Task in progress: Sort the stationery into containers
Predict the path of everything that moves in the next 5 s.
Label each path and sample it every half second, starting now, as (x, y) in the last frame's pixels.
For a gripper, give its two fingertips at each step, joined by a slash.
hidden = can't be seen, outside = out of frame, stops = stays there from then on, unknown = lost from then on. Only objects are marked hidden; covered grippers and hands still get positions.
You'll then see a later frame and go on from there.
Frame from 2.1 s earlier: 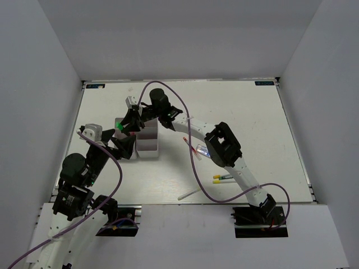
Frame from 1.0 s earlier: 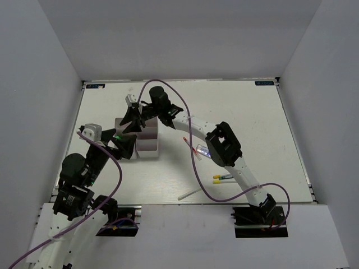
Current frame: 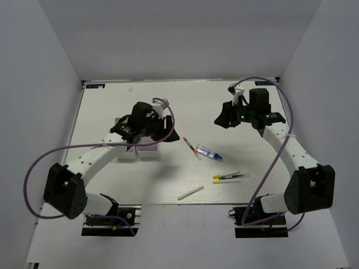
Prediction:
red pen: (192, 148) (192, 148) (192, 148) (192, 148) (190, 148) (186, 142) hidden hidden (141, 124) hidden (144, 138)
robot's left gripper: (171, 137)/(179, 138) (184, 137)/(197, 133) (186, 142)/(194, 138) (186, 144)/(191, 142) (187, 144)/(188, 144) (185, 136)/(186, 136) (153, 119)/(154, 119) (140, 116)/(142, 115) (137, 118)/(139, 117) (133, 125)/(139, 124) (145, 114)/(157, 113)
robot's right gripper: (215, 122)/(220, 119) (227, 117)/(232, 115) (234, 118)/(240, 117) (238, 120)/(243, 119) (241, 120)/(245, 120) (237, 128)/(238, 127) (235, 131)/(235, 131) (235, 131)/(235, 131) (234, 132)/(235, 131) (234, 132)/(235, 130) (224, 139)/(227, 132)

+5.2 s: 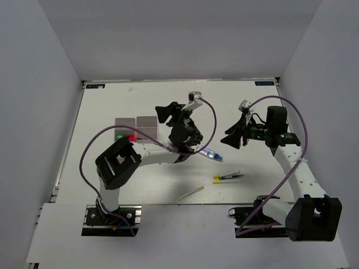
robot's left gripper: (156, 106)/(167, 106) (174, 80)/(188, 79) (179, 66)/(196, 66) (192, 88)/(209, 99) (164, 125)/(181, 136) (161, 135)/(177, 147) stops
robot's right gripper: (221, 139)/(225, 132) (225, 133)/(235, 122) (229, 133)/(240, 123) (229, 152)/(230, 147) (234, 165)/(234, 165) (236, 175)/(236, 174) (234, 179)/(233, 175) (232, 177)/(231, 175) (231, 178)/(230, 174) (228, 177)/(227, 173) (227, 175)/(226, 174)

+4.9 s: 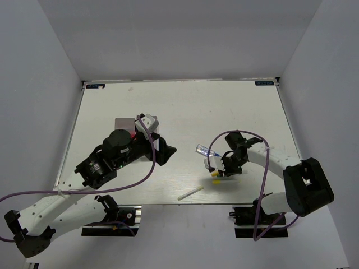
green pen: (233, 173) (220, 161) (189, 134) (152, 120) (141, 126) (140, 129) (145, 134) stops
robot's left gripper: (160, 136)/(176, 148) (158, 136)/(173, 148) (154, 138)/(168, 154) (158, 146)/(167, 167) (159, 148)/(168, 170) (160, 149)/(168, 170) (160, 149)/(169, 171) (170, 155)/(174, 164) (190, 157)/(197, 165) (194, 175)/(202, 185) (195, 182)/(202, 192)
robot's right gripper: (227, 175)/(227, 174) (217, 160)/(217, 159) (183, 134)/(182, 133) (146, 117)/(146, 116) (136, 125)/(136, 124) (134, 127)/(134, 127) (137, 132)/(136, 126) (166, 110)/(166, 110) (212, 123)/(220, 117) (229, 124)/(238, 119) (233, 124)/(241, 120)

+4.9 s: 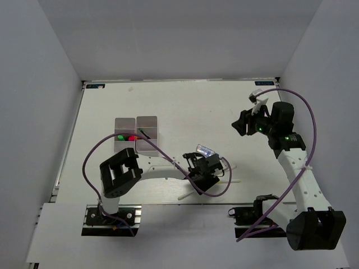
white marker with pale cap: (191, 193) (192, 194) (184, 184) hidden hidden hidden hidden hidden hidden hidden hidden
robot's left gripper: (194, 181)/(201, 191) (199, 188)/(201, 191) (189, 176)/(190, 177) (157, 138)/(158, 138) (121, 132)/(123, 131) (115, 133)/(116, 132) (111, 140)/(124, 129) (138, 123)/(156, 119) (148, 128)/(166, 131) (141, 134)/(159, 140) (136, 132)/(153, 140)
robot's right gripper: (232, 124)/(241, 119) (235, 124)/(243, 120) (236, 127)/(245, 122) (234, 130)/(240, 126) (233, 131)/(239, 127) (233, 131)/(239, 127) (231, 134)/(238, 128) (224, 153)/(226, 147) (224, 174)/(223, 163) (219, 177)/(216, 168) (216, 174)/(215, 170)

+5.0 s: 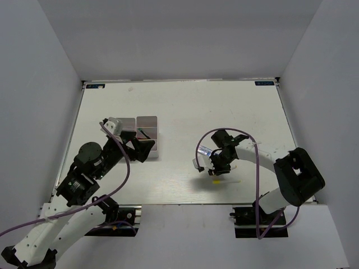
white marker with orange-yellow cap: (224, 171) (193, 147) (158, 135) (130, 136) (121, 138) hidden hidden hidden hidden hidden hidden
robot's left gripper: (137, 132)/(154, 140) (140, 137)/(153, 152) (146, 143)/(156, 164) (149, 146)/(157, 169) (150, 145)/(157, 168) (149, 145)/(157, 168) (149, 144)/(157, 167) (167, 147)/(168, 149) (159, 138)/(172, 145) (156, 135)/(170, 143) (154, 135)/(167, 143)
robot's right gripper: (217, 175)/(215, 170) (192, 153)/(192, 152) (149, 135)/(149, 134) (119, 133)/(118, 132) (113, 138)/(113, 137) (114, 142)/(113, 140) (117, 140)/(115, 136) (163, 107)/(164, 102) (214, 156)/(216, 145) (228, 184)/(227, 170) (222, 184)/(221, 172)

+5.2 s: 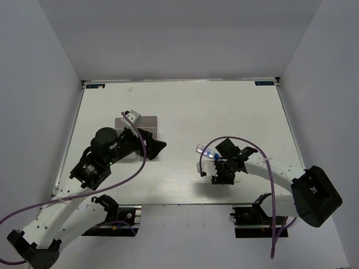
white marker with yellow cap: (227, 182) (221, 178) (169, 140) (132, 138) (122, 140) (122, 143) hidden hidden hidden hidden hidden
robot's left gripper: (153, 134)/(166, 143) (148, 135)/(160, 147) (148, 142)/(157, 162) (151, 147)/(157, 169) (152, 148)/(158, 171) (152, 148)/(158, 171) (152, 148)/(158, 170) stops
robot's right gripper: (221, 183)/(219, 173) (214, 179)/(214, 179) (162, 137)/(162, 137) (128, 137)/(128, 137) (115, 140)/(115, 140) (116, 144)/(116, 144) (119, 144)/(117, 139) (146, 115)/(148, 107) (201, 137)/(209, 126) (202, 148)/(209, 138) (202, 158)/(208, 148)

